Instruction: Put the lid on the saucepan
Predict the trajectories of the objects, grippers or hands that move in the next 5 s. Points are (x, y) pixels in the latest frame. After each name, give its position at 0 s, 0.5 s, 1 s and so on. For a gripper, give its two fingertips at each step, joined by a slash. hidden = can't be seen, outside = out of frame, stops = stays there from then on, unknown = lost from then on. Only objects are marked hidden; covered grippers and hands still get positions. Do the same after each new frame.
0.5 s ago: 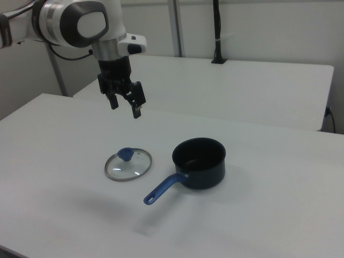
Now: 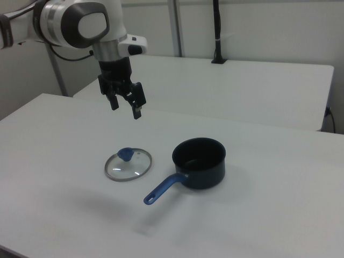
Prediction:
glass lid with blue knob: (128, 164) (128, 164) (128, 164) (128, 164) (128, 164) (128, 164) (128, 163) (129, 160) (133, 148) (138, 135) (162, 136)
gripper: (138, 117)/(117, 110) (138, 120)/(118, 112) (141, 130)/(122, 122) (138, 137)/(123, 127) (133, 150)/(122, 139) (130, 160)/(120, 149) (129, 160)/(121, 151) (129, 159)/(122, 152) (131, 142)/(124, 134) (137, 130)/(130, 122) (158, 128)/(152, 120)

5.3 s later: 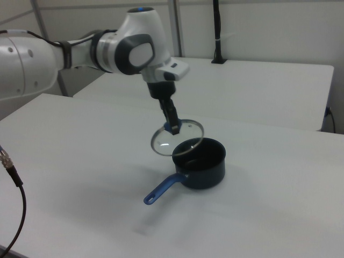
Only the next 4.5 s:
glass lid with blue knob: (177, 138) (191, 144) (199, 149) (203, 153) (202, 154) stops
gripper: (175, 133)/(170, 124) (192, 142)/(188, 132) (195, 148)/(192, 138) (202, 150)/(199, 140) (202, 151)/(199, 141) (201, 152)/(198, 142) (201, 154)/(197, 141) (201, 147)/(195, 132) (190, 126)/(180, 112) (164, 120)/(147, 109)

